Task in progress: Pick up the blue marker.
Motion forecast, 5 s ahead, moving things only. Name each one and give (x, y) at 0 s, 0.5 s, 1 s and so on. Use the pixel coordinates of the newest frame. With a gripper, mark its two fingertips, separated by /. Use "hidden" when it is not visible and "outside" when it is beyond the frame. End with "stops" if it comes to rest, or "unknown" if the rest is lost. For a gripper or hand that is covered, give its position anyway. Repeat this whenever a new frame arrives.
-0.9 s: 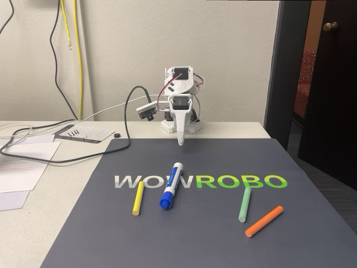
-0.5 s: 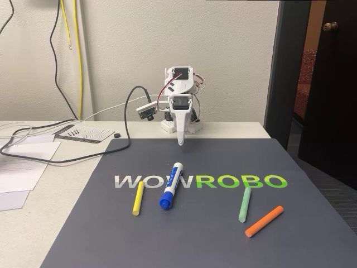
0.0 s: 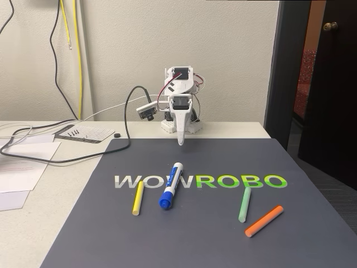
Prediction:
gripper: (181, 146)/(181, 146) (181, 146)/(181, 146) (181, 146)/(181, 146) (181, 146)/(181, 146) (178, 138)/(178, 138) (191, 126)/(191, 126) (183, 148)/(187, 147) (176, 165)/(194, 164) (169, 166)/(189, 166) (163, 175)/(186, 176) (163, 181)/(189, 183)

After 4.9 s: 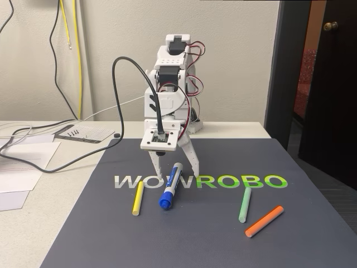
blue marker: (171, 185) (171, 185) (171, 185) (170, 185) (169, 185) (172, 175) (186, 130) (191, 101) (186, 93) (180, 86) (178, 88)
gripper: (163, 180)/(189, 182) (162, 188)/(189, 190) (163, 191)/(189, 193) (165, 191)/(176, 192) (166, 191)/(172, 191) (168, 186)/(174, 186) (186, 133)/(191, 133) (201, 94)/(201, 91) (182, 77)/(181, 72) (180, 96)/(179, 92) (175, 97)/(175, 92)

